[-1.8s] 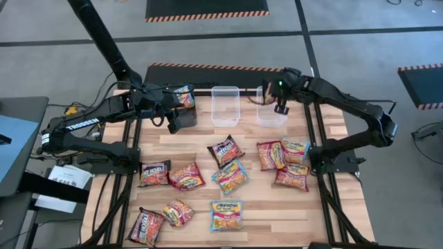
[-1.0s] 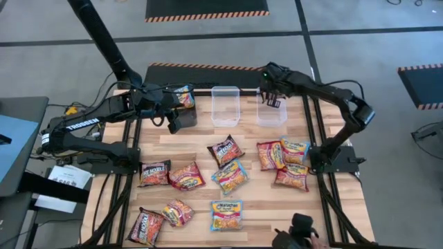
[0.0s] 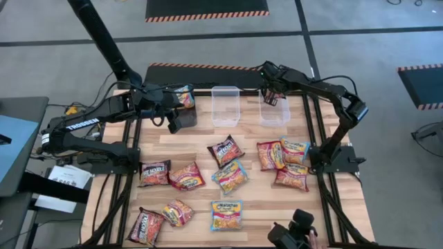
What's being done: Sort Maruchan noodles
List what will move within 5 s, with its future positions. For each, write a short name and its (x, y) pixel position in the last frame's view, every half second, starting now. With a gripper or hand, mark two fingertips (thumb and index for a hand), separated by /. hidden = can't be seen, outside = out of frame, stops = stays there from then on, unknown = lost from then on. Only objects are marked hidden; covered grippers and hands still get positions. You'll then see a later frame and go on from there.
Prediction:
human hand: (307, 244)/(311, 232) (308, 244)/(314, 230) (310, 245)/(315, 234) (311, 248)/(316, 241) outside outside outside outside outside outside outside
robot's left gripper: (185, 105)/(186, 108) (185, 105)/(186, 108) (185, 105)/(186, 108) (182, 105)/(184, 108) (179, 106)/(182, 112) (182, 114)/(186, 123) (187, 135)/(189, 144) (189, 154)/(191, 163) (187, 164)/(188, 174) (187, 170)/(187, 179) (188, 169)/(187, 179)
robot's right gripper: (275, 86)/(275, 86) (275, 89)/(277, 86) (276, 93)/(279, 87) (275, 96)/(278, 89) (272, 92)/(276, 86) (270, 94)/(275, 88) (267, 99)/(271, 92) (266, 100)/(270, 93) (268, 103)/(273, 96) (268, 107)/(273, 99) (267, 107)/(273, 100)

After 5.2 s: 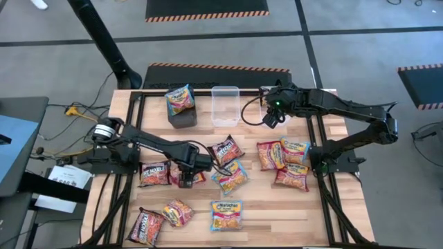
red Maruchan noodle packet: (186, 176) (186, 175) (186, 174) (191, 165) (196, 154) (198, 137) (204, 132) (212, 130) (217, 121) (218, 112) (217, 108)
robot's left gripper: (190, 165)/(189, 175) (189, 167)/(188, 176) (189, 172)/(189, 172) (195, 168)/(195, 168) (196, 148)/(196, 148) (194, 129)/(194, 129) (202, 131)/(202, 131) (211, 130)/(211, 130) (215, 118)/(215, 118) (216, 109)/(216, 109) (215, 103)/(215, 103)
robot's right gripper: (267, 108)/(273, 100) (267, 107)/(273, 100) (267, 107)/(273, 100) (267, 107)/(273, 100) (262, 113)/(267, 105) (250, 120)/(254, 113) (246, 132)/(249, 124) (242, 134)/(246, 125) (238, 127)/(241, 118) (234, 114)/(237, 104) (224, 112)/(227, 102)

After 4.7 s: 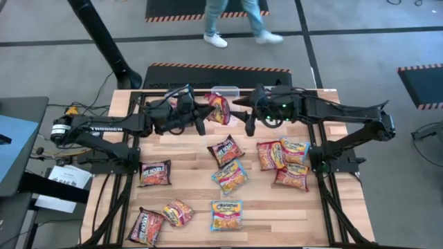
red Maruchan noodle packet: (217, 109) (217, 108) (217, 108) (219, 109) (226, 104) (232, 86) (236, 73) (231, 79) (226, 84) (227, 88) (228, 91)
robot's left gripper: (215, 105)/(215, 105) (215, 103)/(215, 103) (215, 103)/(215, 104) (214, 102)/(217, 106) (203, 96)/(206, 101) (201, 103)/(203, 108) (200, 104)/(203, 110) (198, 107)/(201, 112) stops
robot's right gripper: (230, 112)/(233, 102) (221, 113)/(224, 103) (222, 109)/(222, 108) (223, 111)/(223, 110) (230, 104)/(231, 103) (239, 84)/(239, 83) (240, 67)/(240, 66) (230, 67)/(230, 66) (228, 81)/(228, 80) (229, 89)/(229, 89) (230, 90)/(230, 89)

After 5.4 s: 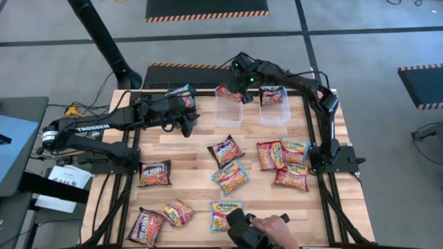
human hand: (260, 237)/(251, 220) (260, 237)/(249, 221) (259, 238)/(249, 221) (260, 235)/(252, 218) (266, 232)/(260, 216) (269, 231)/(263, 214) (269, 230)/(264, 213) (255, 243)/(251, 232) (242, 244)/(239, 231) (241, 241)/(241, 229) (243, 241)/(243, 227)
robot's right gripper: (231, 89)/(231, 89) (232, 91)/(232, 90) (232, 91)/(231, 90) (234, 89)/(233, 87) (236, 86)/(236, 84) (237, 87)/(238, 84) (237, 84)/(237, 79) (228, 94)/(229, 90) (219, 100)/(219, 95) (221, 98)/(221, 93) (222, 98)/(223, 94)

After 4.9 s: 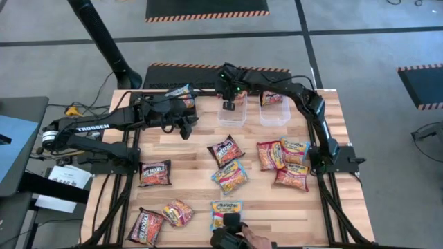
robot's left gripper: (195, 112)/(198, 117) (195, 113)/(198, 118) (194, 114)/(197, 119) (194, 117)/(197, 123) (194, 118)/(196, 123) (194, 127)/(195, 132) (189, 133)/(191, 138) stops
robot's right gripper: (222, 97)/(223, 93) (222, 100)/(222, 96) (224, 102)/(224, 98) (240, 118)/(241, 114) (246, 134)/(246, 129) (258, 146)/(258, 141) (261, 157)/(261, 152) (249, 157)/(249, 152) (237, 156)/(236, 151) (229, 148)/(228, 143) (226, 145)/(224, 141)

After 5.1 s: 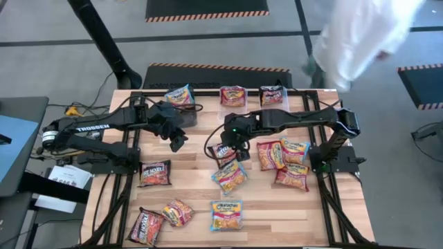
black noodle packet: (226, 151) (226, 152) (227, 152) (227, 153) (228, 154) (228, 154) (237, 141) (245, 127) (257, 112) (268, 102) (271, 101)
robot's right gripper: (226, 146)/(224, 141) (228, 156)/(225, 145) (229, 157)/(225, 147) (226, 158)/(224, 149) (225, 155)/(225, 153) (227, 154)/(227, 154) (230, 147)/(230, 147) (239, 129)/(239, 129) (264, 109)/(264, 109) (273, 95)/(273, 95) (273, 96)/(273, 96)

